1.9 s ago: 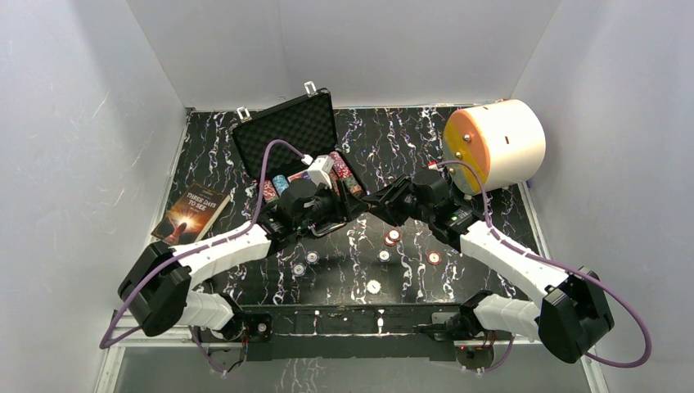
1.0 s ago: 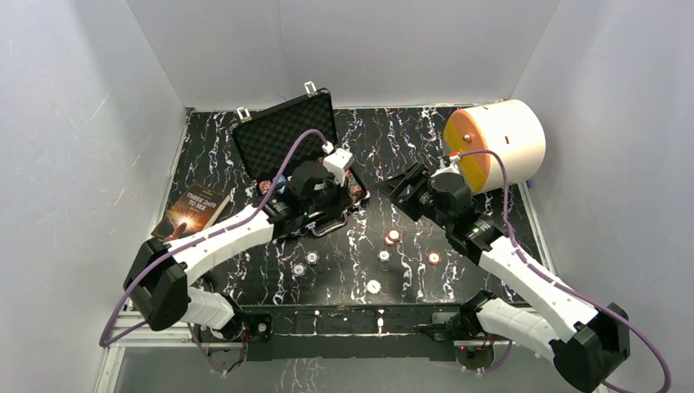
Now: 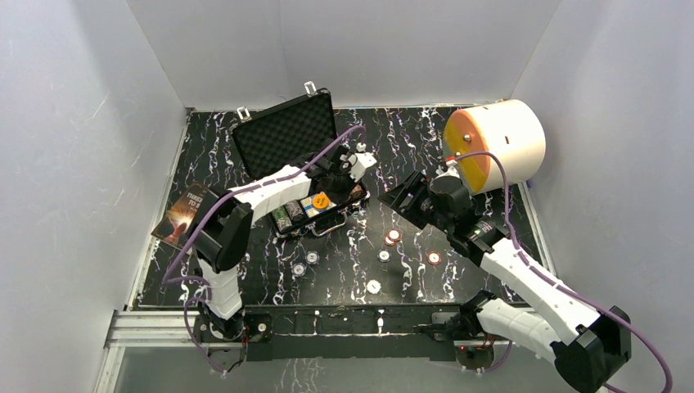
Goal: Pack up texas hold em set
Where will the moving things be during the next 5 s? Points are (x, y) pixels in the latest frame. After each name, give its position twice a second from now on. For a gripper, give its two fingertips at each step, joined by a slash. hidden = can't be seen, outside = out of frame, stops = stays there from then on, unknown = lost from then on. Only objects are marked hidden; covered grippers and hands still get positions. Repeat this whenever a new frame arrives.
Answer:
robot's left gripper: (347, 198)/(347, 198) (344, 193)/(349, 200) (346, 194)/(346, 194) (346, 198)/(346, 198) (342, 181)/(343, 182) (319, 197)/(326, 200) (309, 197)/(318, 200) (310, 197)/(319, 201) (309, 197)/(319, 201) (309, 197)/(320, 201) (315, 198)/(326, 202)
robot's right gripper: (380, 196)/(398, 208) (379, 197)/(397, 210) (379, 199)/(397, 212) (380, 200)/(397, 212) (387, 220)/(410, 229) (388, 221)/(407, 224) (381, 229)/(400, 230) (384, 230)/(401, 231) (414, 230)/(439, 240) (424, 250)/(446, 264) (426, 250)/(440, 259)

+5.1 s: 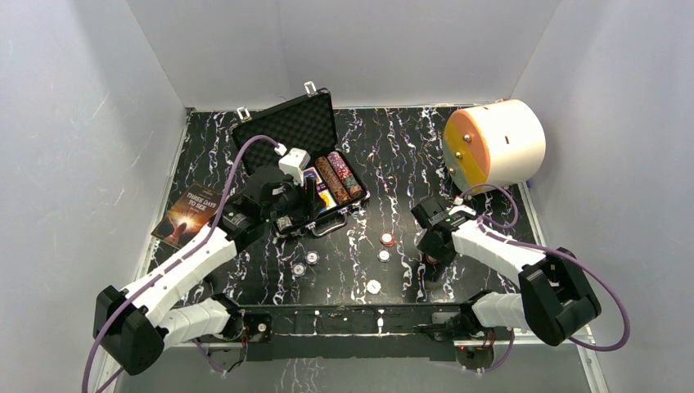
red and white poker chip: (430, 258) (425, 254) (423, 251) (423, 251) (420, 250) (419, 250) (419, 250) (419, 250) (412, 243) (397, 236) (388, 237)
robot's right gripper: (427, 251)/(441, 260) (414, 241)/(429, 248) (405, 230)/(426, 238) (415, 244)/(433, 252) (415, 241)/(430, 247) (413, 242)/(433, 249) (414, 246)/(430, 252) (414, 245)/(428, 249) (403, 238)/(417, 242) (385, 229)/(398, 232) (379, 233)/(399, 235)

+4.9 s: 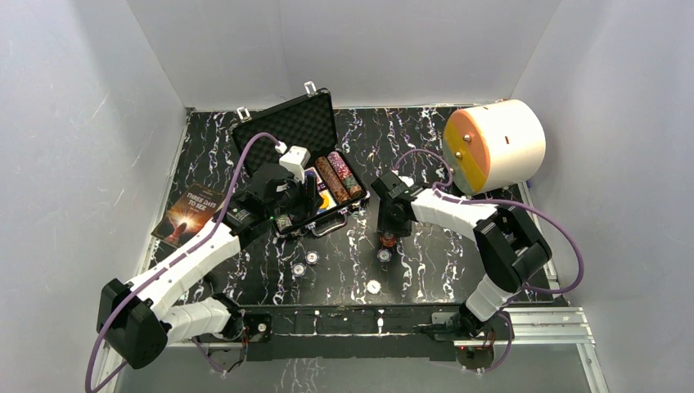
red and white poker chip: (386, 238) (386, 238) (386, 238) (388, 240) (388, 240) (391, 242) (386, 232) (375, 222) (363, 214) hidden hidden
red and white poker chip: (388, 237) (387, 237) (387, 237) (389, 240) (389, 240) (391, 242) (386, 231) (375, 221) (363, 212) hidden hidden
robot's left gripper: (310, 196)/(323, 200) (309, 196)/(321, 199) (308, 197)/(321, 201) (308, 197)/(320, 201) (308, 197)/(320, 200) (308, 197)/(321, 200) (312, 201)/(331, 206) (350, 231)/(364, 233) (357, 218)/(362, 217) (354, 208)/(355, 208) (355, 205)/(355, 205)
robot's right gripper: (383, 233)/(397, 234) (379, 230)/(399, 232) (382, 230)/(400, 232) (385, 237)/(400, 238) (384, 238)/(401, 240) (387, 239)/(401, 241) (380, 224)/(394, 228) (358, 206)/(369, 213) (353, 202)/(363, 211) (351, 202)/(361, 211) (355, 198)/(374, 211)

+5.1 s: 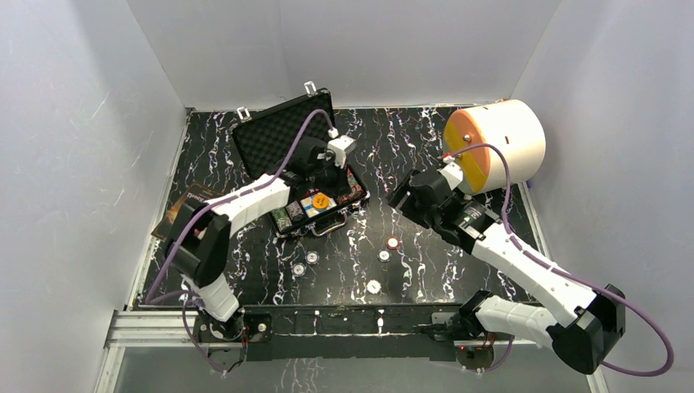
red and white poker chip: (393, 243) (393, 243) (393, 243) (393, 243) (393, 243) (393, 243) (393, 243) (393, 243) (393, 242) (388, 239) (373, 232)
robot's left gripper: (352, 191)/(352, 191) (358, 189)/(358, 189) (357, 189)/(359, 191) (356, 180)/(360, 186) (323, 169)/(343, 177) (312, 202)/(331, 207) (313, 204)/(332, 209) (316, 207)/(335, 211) (318, 210)/(336, 214) (331, 231)/(345, 230) (354, 238)/(364, 237)
robot's right gripper: (388, 196)/(409, 210) (391, 211)/(413, 224) (390, 212)/(412, 225) (388, 222)/(410, 232) (386, 242)/(409, 246) (386, 242)/(407, 245) (387, 238)/(403, 240) (389, 237)/(402, 239) (389, 235)/(403, 237) (379, 228)/(393, 232) (364, 222)/(376, 227)

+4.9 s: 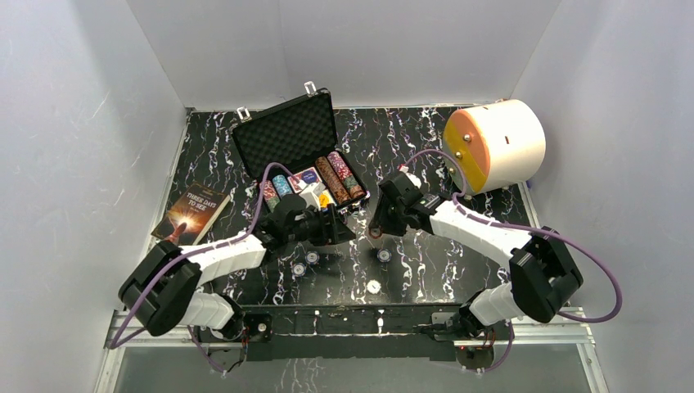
red and white poker chip: (375, 232) (367, 230) (364, 229) (364, 212) hidden hidden hidden (358, 194) stops
robot's left gripper: (343, 237)/(355, 237) (356, 233)/(363, 232) (361, 228)/(362, 228) (364, 220)/(364, 220) (364, 194)/(364, 194) (360, 193)/(360, 193) (360, 189)/(360, 189) (360, 186)/(360, 186) (360, 188)/(361, 189) (359, 188)/(360, 189) (323, 155)/(336, 161)
robot's right gripper: (371, 225)/(384, 229) (360, 221)/(372, 227) (359, 220)/(370, 226) (367, 214)/(386, 223) (384, 202)/(403, 212) (383, 207)/(402, 217) (382, 209)/(401, 219) (381, 211)/(400, 220) (381, 211)/(400, 220) (381, 211)/(400, 221) (373, 232)/(395, 236)

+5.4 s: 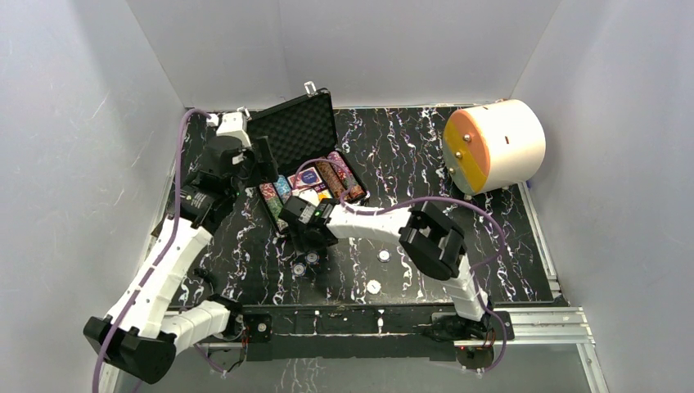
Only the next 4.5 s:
black and white poker chip: (312, 258) (313, 258) (315, 259) hidden (345, 211) (344, 210) (344, 209) hidden hidden hidden
robot's left gripper: (248, 166)/(274, 163) (239, 181)/(264, 174) (245, 196)/(272, 187) (287, 208)/(304, 203) (324, 206)/(332, 206) (335, 207)/(343, 208) (340, 208)/(340, 208) (322, 199)/(322, 199) (303, 216)/(303, 216) (299, 219)/(299, 219)
robot's right gripper: (304, 250)/(325, 244) (304, 257)/(324, 249) (314, 259)/(327, 254) (337, 223)/(350, 226) (342, 206)/(352, 215) (340, 201)/(347, 212) (336, 200)/(346, 214) (359, 190)/(375, 206) (363, 206)/(380, 222) (362, 208)/(379, 224)

